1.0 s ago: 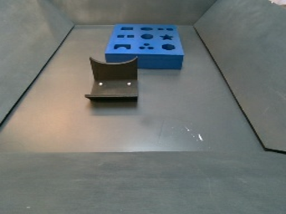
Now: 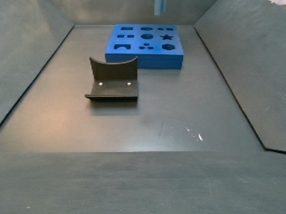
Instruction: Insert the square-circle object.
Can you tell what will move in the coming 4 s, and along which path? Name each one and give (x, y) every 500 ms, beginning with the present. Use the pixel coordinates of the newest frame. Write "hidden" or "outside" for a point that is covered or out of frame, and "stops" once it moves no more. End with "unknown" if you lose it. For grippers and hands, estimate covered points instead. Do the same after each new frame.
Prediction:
light blue square-circle peg: (160, 7) (161, 10) (162, 11) (163, 11) (166, 13) stops

